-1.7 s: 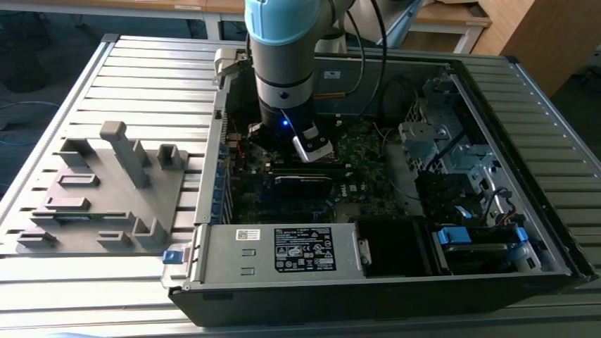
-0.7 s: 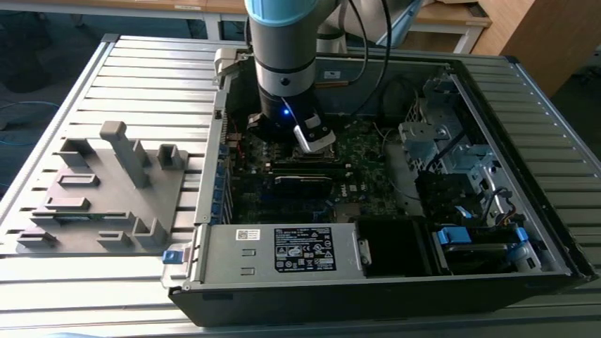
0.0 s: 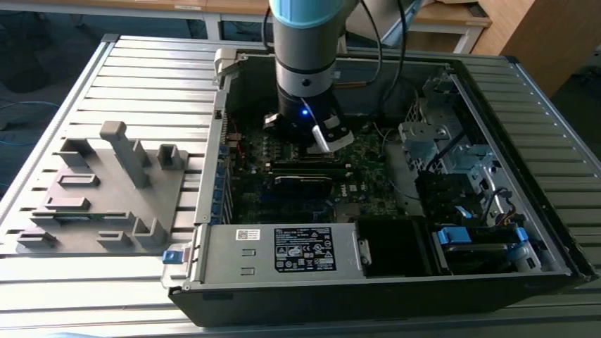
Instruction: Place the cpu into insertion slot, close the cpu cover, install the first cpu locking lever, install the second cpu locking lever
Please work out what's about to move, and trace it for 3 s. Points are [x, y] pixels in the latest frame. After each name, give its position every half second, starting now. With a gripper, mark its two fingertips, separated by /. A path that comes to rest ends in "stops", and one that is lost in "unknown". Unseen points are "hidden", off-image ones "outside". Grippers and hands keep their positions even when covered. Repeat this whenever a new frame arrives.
gripper: [304, 154]/[304, 154] [313, 154]/[313, 154] [313, 149]/[313, 149] [314, 145]/[314, 145] stops

